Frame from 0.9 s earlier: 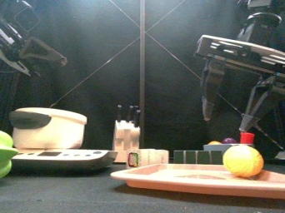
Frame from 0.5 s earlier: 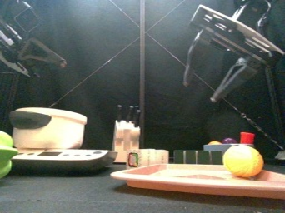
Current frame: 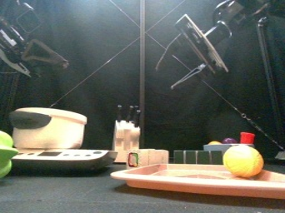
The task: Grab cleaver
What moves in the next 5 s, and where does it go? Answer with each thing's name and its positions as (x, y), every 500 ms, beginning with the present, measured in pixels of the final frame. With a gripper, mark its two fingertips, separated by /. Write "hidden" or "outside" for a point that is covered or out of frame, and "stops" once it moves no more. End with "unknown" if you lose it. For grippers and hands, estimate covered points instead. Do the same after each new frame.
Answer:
left gripper: (68, 64)/(65, 67) (77, 65)/(75, 67) (76, 74)/(73, 76) (75, 79)/(73, 81) (75, 78)/(73, 81) (75, 80)/(72, 83) (74, 82)/(71, 84) stops
right gripper: (157, 70)/(172, 88) (146, 69)/(156, 85) (126, 65)/(135, 82) (112, 61)/(120, 78) (108, 56)/(116, 75) (103, 61)/(110, 78) (108, 73)/(116, 89) (111, 79)/(120, 95) (106, 73)/(115, 89) (105, 79)/(115, 94) (104, 81)/(115, 95)

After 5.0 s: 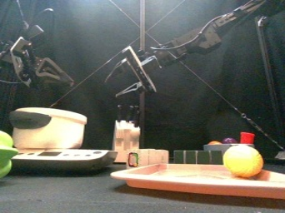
black-handled cleaver: (119, 114) (119, 114) (119, 114) (119, 114) (119, 114) (119, 114) (119, 114) (120, 114) (122, 114) (123, 114) (124, 110)
right gripper: (105, 82)/(116, 96) (88, 49)/(96, 68) (74, 26)/(84, 47) (85, 31)/(95, 50) (102, 48)/(114, 62) (110, 78)/(126, 84) (111, 101)/(127, 105) (110, 106)/(125, 109) (113, 114)/(126, 115) (120, 114)/(125, 115) (121, 109)/(126, 109)

